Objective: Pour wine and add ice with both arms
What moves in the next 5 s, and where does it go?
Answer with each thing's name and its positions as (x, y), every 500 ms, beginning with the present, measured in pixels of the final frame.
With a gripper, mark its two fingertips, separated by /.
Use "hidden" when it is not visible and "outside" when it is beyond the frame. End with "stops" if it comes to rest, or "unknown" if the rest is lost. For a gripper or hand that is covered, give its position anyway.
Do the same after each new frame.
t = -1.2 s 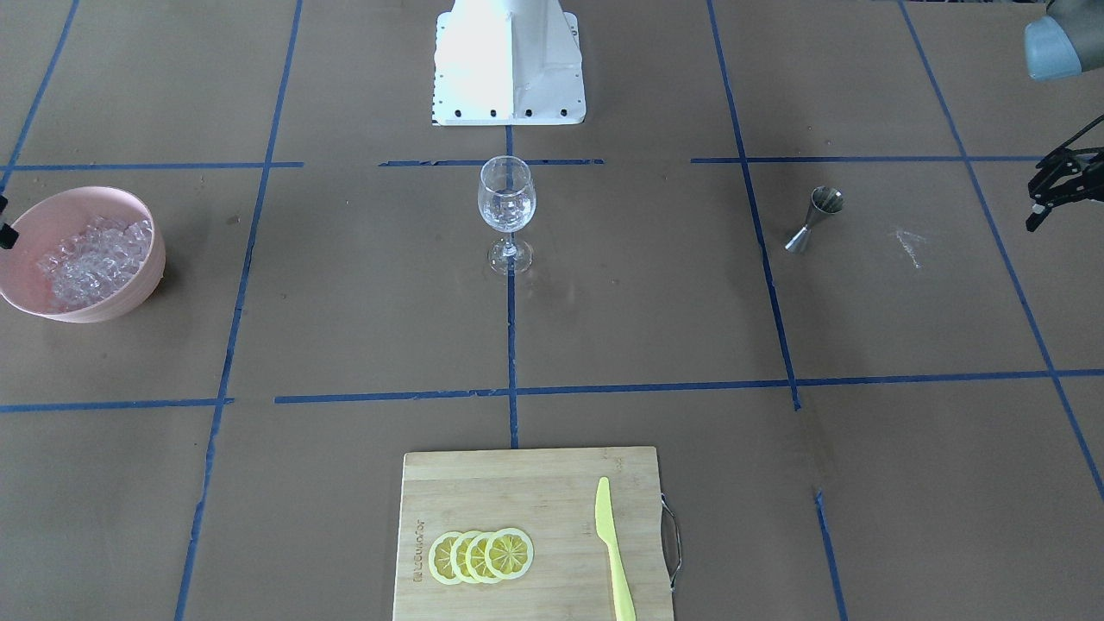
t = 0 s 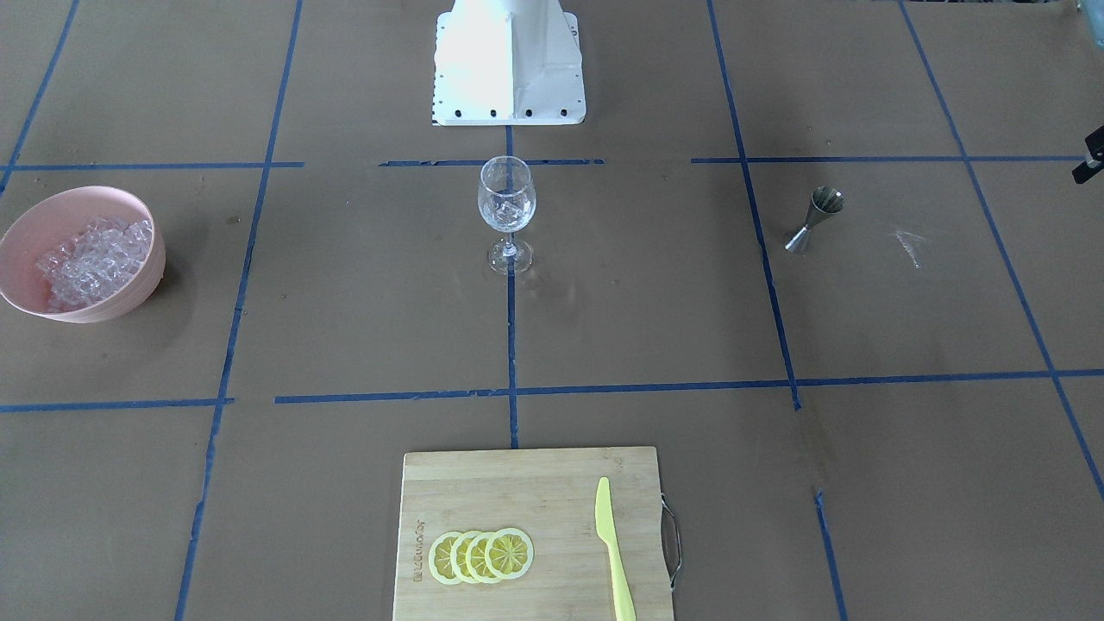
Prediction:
robot's left gripper: outside/(1079, 179) outside/(1094, 182) outside outside outside stops

